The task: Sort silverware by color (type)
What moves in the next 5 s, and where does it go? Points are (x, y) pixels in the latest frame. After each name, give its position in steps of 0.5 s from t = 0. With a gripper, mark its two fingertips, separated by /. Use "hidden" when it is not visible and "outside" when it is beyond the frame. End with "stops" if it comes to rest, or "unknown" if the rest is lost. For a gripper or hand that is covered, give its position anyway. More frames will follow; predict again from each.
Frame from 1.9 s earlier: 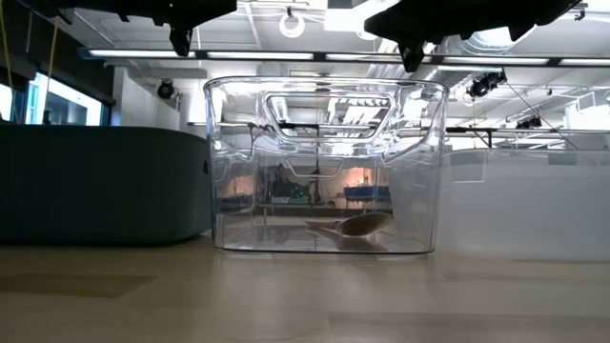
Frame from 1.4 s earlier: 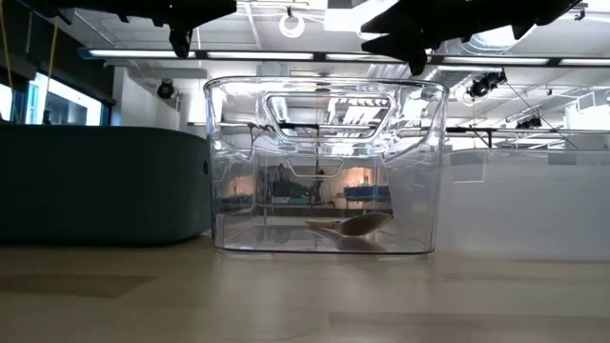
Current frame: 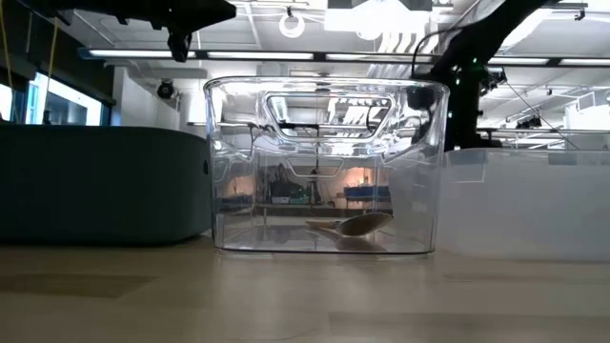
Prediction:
wooden-handled shiny spoon: hidden hidden hidden hidden hidden hidden (412, 141) (373, 41) (363, 16) (360, 31) (354, 81)
robot's right gripper: (445, 186)/(461, 185) (453, 214)/(469, 212) (453, 220)/(469, 220) (458, 223)/(464, 223) (459, 222)/(461, 222) (414, 190)/(415, 191) (379, 106)/(380, 107) (365, 21)/(365, 24) outside outside outside

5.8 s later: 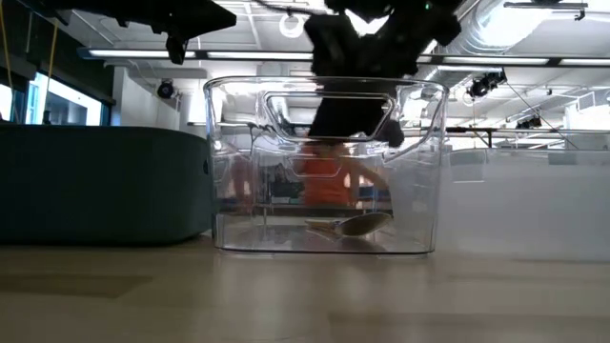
clear plastic bin: (326, 165) (336, 165) (344, 165) stops
wooden-handled shiny spoon: (345, 160) (340, 178) (337, 199) (340, 223) stops
robot's right gripper: (314, 145)/(316, 147) (318, 190)/(321, 192) (316, 187)/(322, 193) (316, 133)/(326, 148) (374, 50)/(376, 63) (398, 19)/(396, 37) outside/(384, 9) outside/(384, 9) outside/(384, 8) (386, 4)/(386, 5) (386, 4)/(386, 4)

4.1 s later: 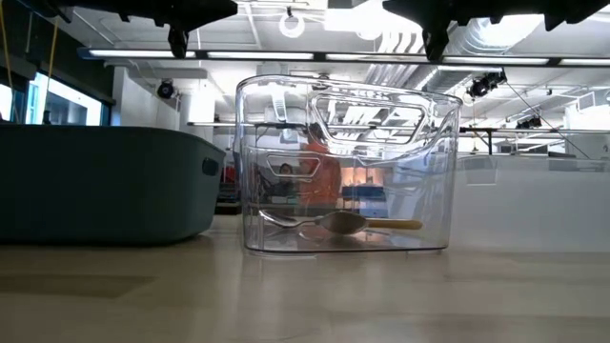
dark green bin: (105, 185) (105, 185) (105, 185) (105, 185) (105, 185) (105, 185) (105, 185) (105, 185) (105, 185) (107, 170) (109, 174)
robot's left gripper: (237, 8)/(237, 8) (237, 8)/(237, 8) (237, 13)/(237, 6) (236, 27)/(237, 7) (233, 16)/outside outside outside outside outside outside outside
robot's right gripper: outside/(384, 7) (386, 4)/(386, 4) (386, 4)/(386, 4) (386, 4)/(386, 4) (386, 4)/(386, 4) (386, 6)/(386, 6) (387, 12)/(387, 12) (387, 14)/(387, 14) (385, 23)/(385, 23) stops

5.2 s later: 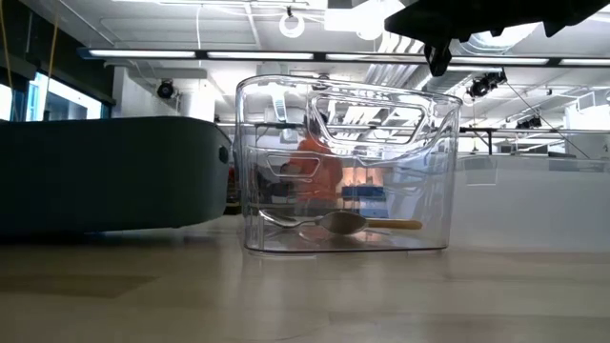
wooden-handled shiny spoon: hidden hidden hidden hidden hidden hidden hidden (260, 8) (264, 8) (271, 8) (283, 10)
robot's left gripper: outside outside outside outside outside outside outside (263, 12)/(263, 6) (265, 12)/(265, 7) (266, 15)/(266, 10) (289, 25)/(289, 20)
robot's right gripper: (385, 27)/(385, 27) (385, 27)/(385, 27) (385, 28)/(385, 28) (386, 28)/(386, 28) (386, 29)/(386, 29) (385, 22)/(385, 22) (385, 21)/(385, 21) (386, 18)/(386, 18) (386, 17)/(386, 17) (369, 23)/(369, 23) (336, 8)/(338, 34)

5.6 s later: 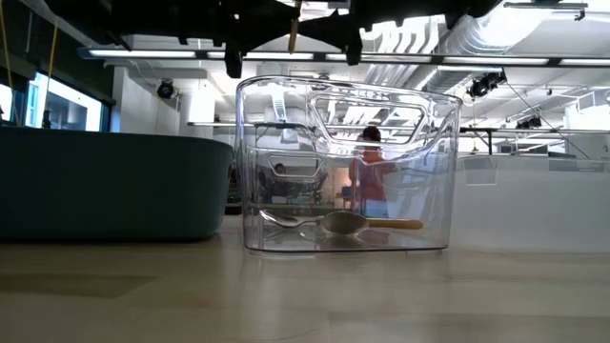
wooden-handled shiny spoon: (297, 11) (300, 14) (302, 17) (313, 18) (334, 14) (355, 10) (343, 7) (333, 44) (328, 107) (324, 170) (326, 197)
robot's left gripper: (297, 22)/(298, 17) (297, 24)/(297, 19) (296, 28)/(298, 19) (258, 31)/(259, 14) (211, 20)/(209, 4) (210, 14)/(210, 14) (210, 10)/(210, 10) stops
robot's right gripper: outside/(294, 27) outside/(294, 15) (292, 5)/(293, 10) (319, 22)/(320, 27) (355, 2)/(354, 7) outside/(351, 4) outside (312, 45)/(313, 51) (309, 152)/(313, 156) (315, 183)/(320, 188) (313, 186)/(321, 193)

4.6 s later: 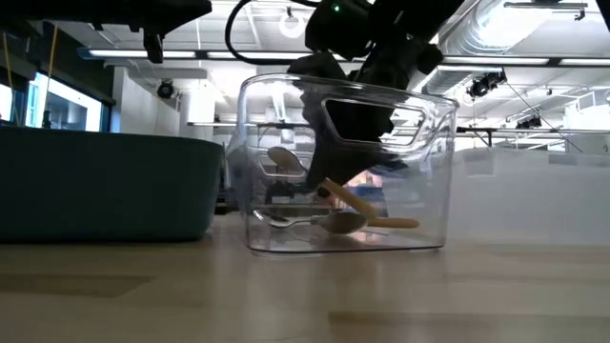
wooden-handled shiny spoon: (323, 183) (326, 204) (328, 216) stops
robot's left gripper: (211, 5)/(211, 5) (211, 5)/(211, 5) (211, 6)/(211, 6) (211, 8)/(211, 8) (213, 5)/(213, 5) (228, 4)/(228, 4) (228, 2)/(228, 2) (228, 2)/(228, 2) (228, 10)/(228, 7) outside outside
robot's right gripper: (314, 187)/(320, 192) (310, 184)/(318, 192) (315, 108)/(319, 117) (414, 113)/(414, 114) (387, 36)/(387, 36) (384, 6)/(384, 6) (385, 6)/(385, 6) (385, 7)/(385, 7) (385, 9)/(385, 9) (385, 11)/(385, 11) (385, 18)/(385, 18)

